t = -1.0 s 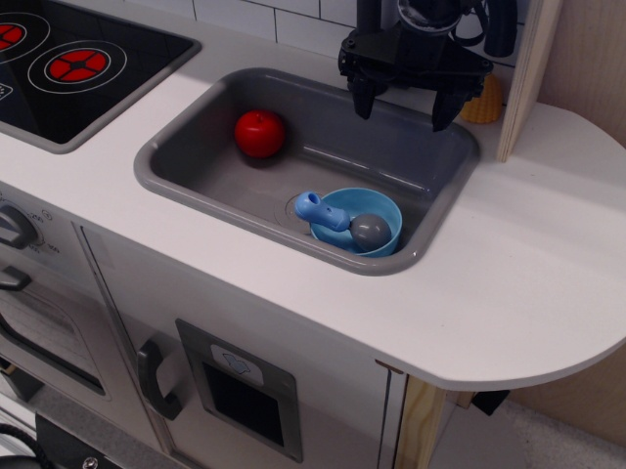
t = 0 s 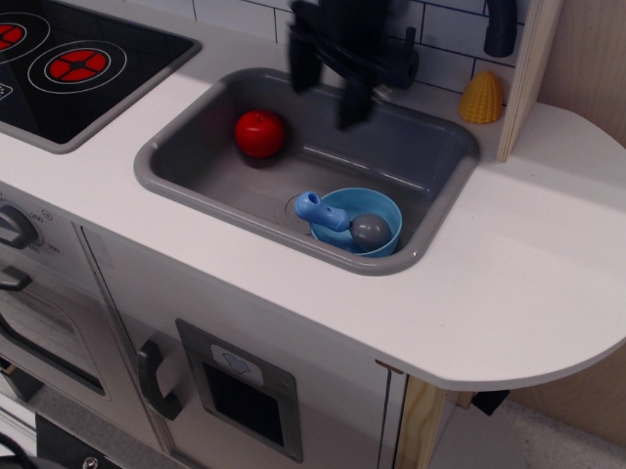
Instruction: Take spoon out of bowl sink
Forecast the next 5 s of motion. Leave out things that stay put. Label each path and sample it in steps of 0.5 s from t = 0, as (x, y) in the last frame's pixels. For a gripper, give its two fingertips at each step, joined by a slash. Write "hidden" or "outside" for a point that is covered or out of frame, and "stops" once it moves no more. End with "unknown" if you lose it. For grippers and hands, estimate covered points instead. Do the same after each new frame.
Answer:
gray spoon with blue handle: (343, 221) (343, 221) (343, 221) (343, 221) (343, 221) (343, 220) (354, 211) (351, 176) (304, 130) (293, 160) (284, 191)
black robot gripper: (301, 90)/(348, 127) (300, 114)/(312, 165) (304, 146)/(298, 202) (313, 161)/(310, 217) (319, 183)/(314, 234) (319, 200)/(315, 229) (328, 193)/(324, 216) (323, 158)/(321, 180) (273, 116)/(275, 138) (265, 148)/(269, 171) (257, 179)/(260, 202)

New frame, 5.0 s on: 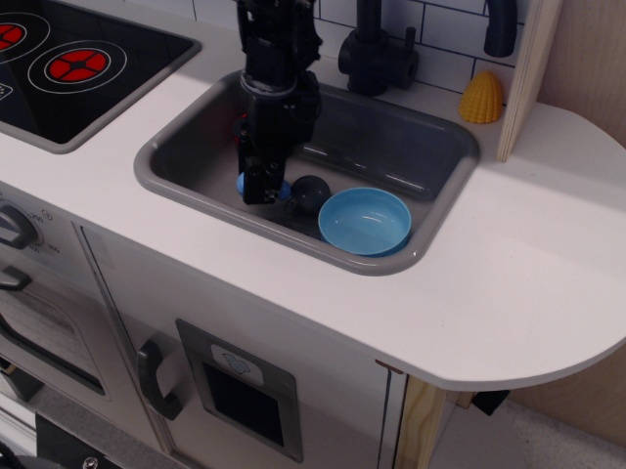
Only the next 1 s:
black robot gripper: (257, 179)/(260, 202) (255, 179)/(265, 219) (253, 127)/(266, 178)

